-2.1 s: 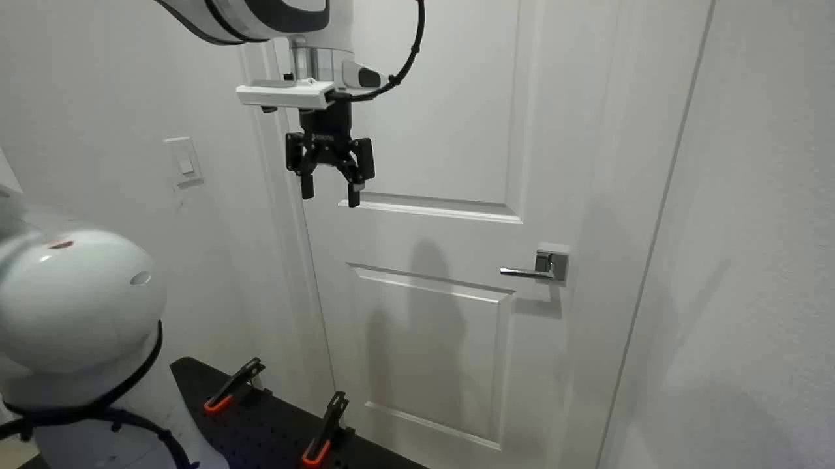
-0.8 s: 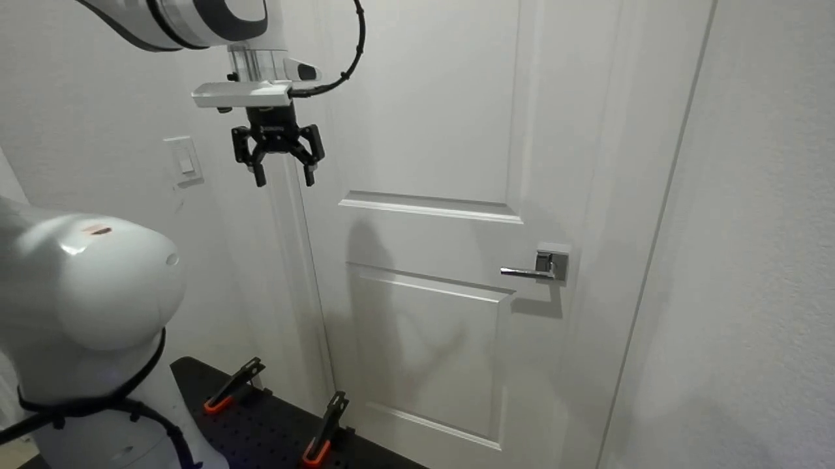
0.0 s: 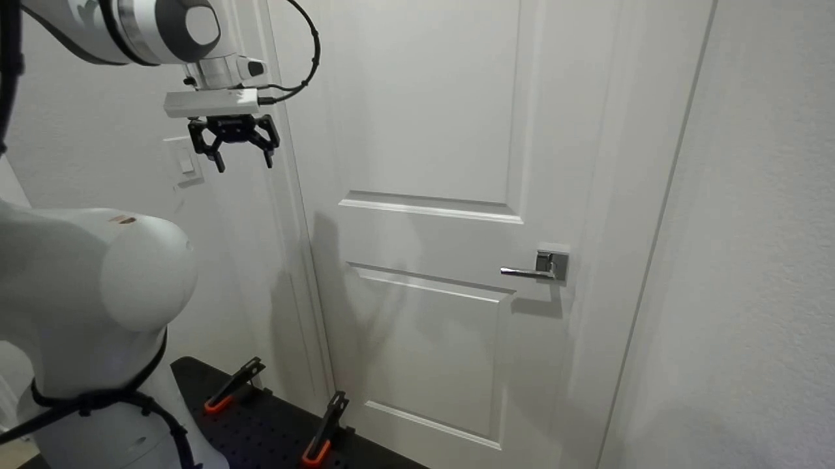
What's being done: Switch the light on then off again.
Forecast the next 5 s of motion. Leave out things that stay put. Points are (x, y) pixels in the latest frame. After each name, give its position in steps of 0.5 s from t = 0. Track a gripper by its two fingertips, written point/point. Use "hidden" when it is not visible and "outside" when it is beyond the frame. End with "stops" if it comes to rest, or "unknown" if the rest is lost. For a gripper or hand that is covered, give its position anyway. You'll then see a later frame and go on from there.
gripper: (269, 166)/(225, 170) (251, 166)/(209, 170) (238, 163)/(197, 167) (222, 157)/(182, 163) (205, 157)/(174, 163) (189, 160)/(182, 162) (186, 166)/(186, 166) (188, 165)/(187, 166) (190, 168)/(190, 168) (193, 173)/(193, 173) (205, 184)/(205, 184)

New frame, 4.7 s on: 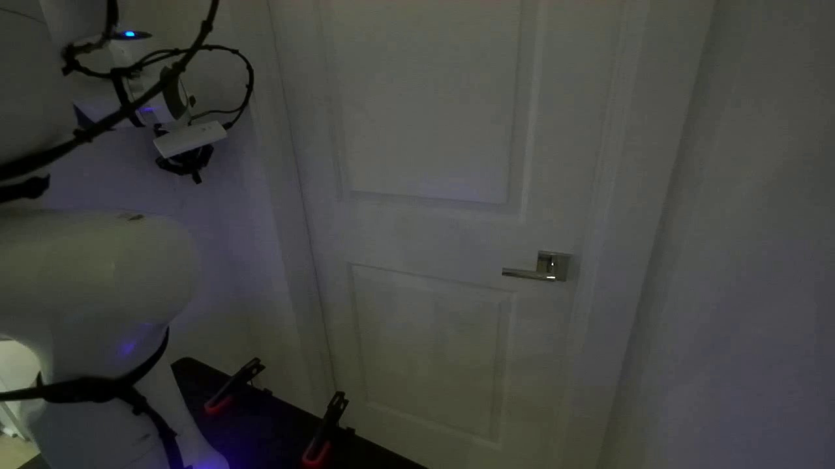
gripper: (198, 180)/(197, 180) (209, 184)/(209, 184) (217, 181)/(202, 186) (225, 176)/(189, 187) (223, 176)/(186, 187) (223, 176)/(185, 187) (197, 166)/(158, 179) (182, 146)/(141, 164) (177, 145)/(144, 161) (171, 147)/(161, 153) (173, 151)/(173, 151)

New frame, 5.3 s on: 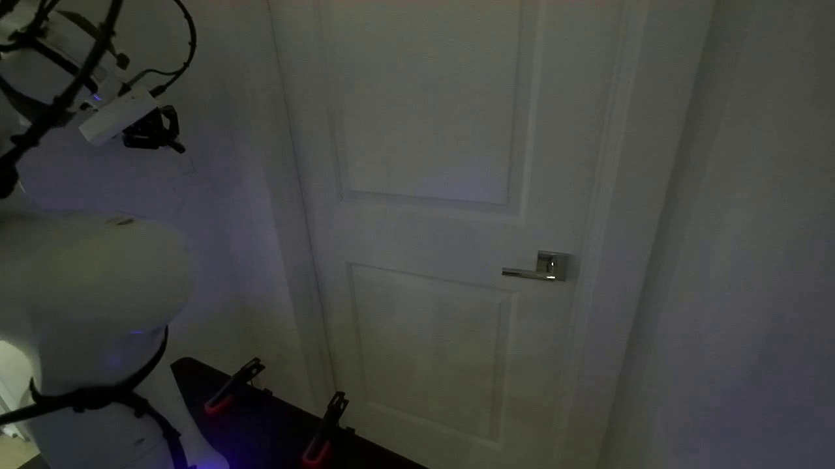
gripper: (181, 149)/(180, 149) (189, 153)/(188, 153) (191, 152)/(191, 152) (195, 153)/(195, 153) (195, 155)/(195, 155) (191, 148)/(191, 148) (191, 158)/(191, 158) (191, 158)/(191, 158) (186, 157)/(186, 157) (184, 165)/(183, 165) (168, 190)/(168, 190)

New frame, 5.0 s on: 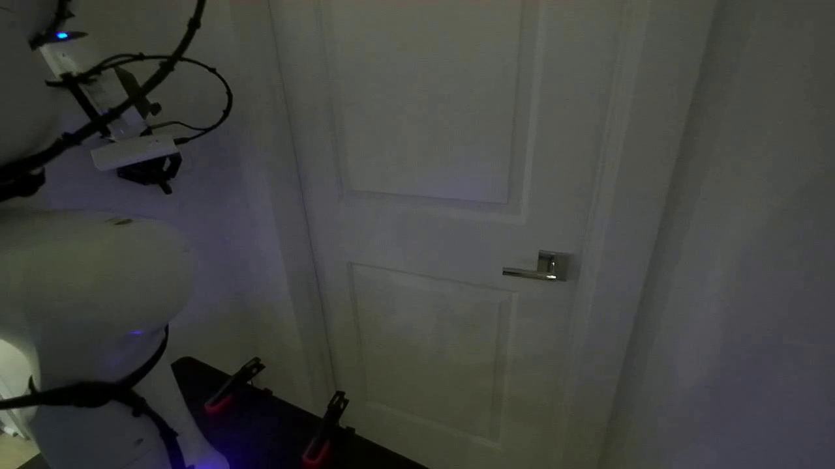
gripper: (168, 190)/(168, 190) (166, 160)/(166, 160) (167, 140)/(167, 140) (172, 146)/(172, 146) (179, 144)/(179, 144) (185, 148)/(184, 148) (186, 147)/(186, 147) (187, 150)/(187, 150) (190, 151)/(190, 152) (196, 158)/(196, 158) (199, 144)/(199, 144)

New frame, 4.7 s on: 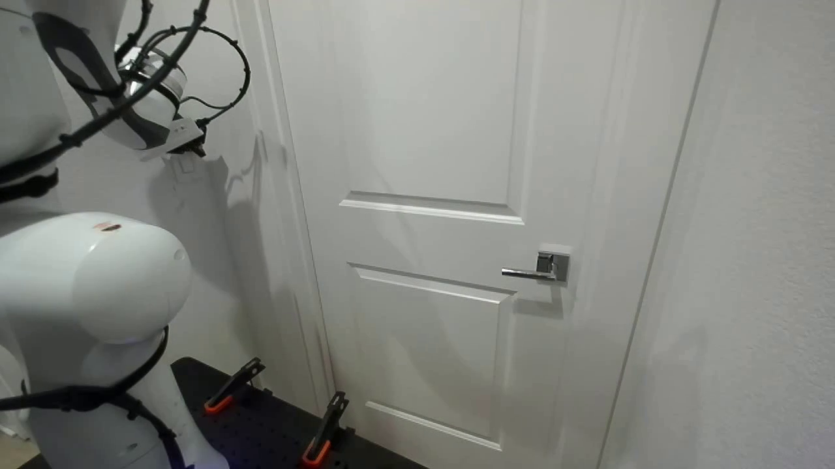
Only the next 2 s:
gripper: (200, 152)/(200, 152) (194, 149)/(194, 149) (190, 146)/(181, 150) (198, 130)/(167, 142) (195, 128)/(154, 140)

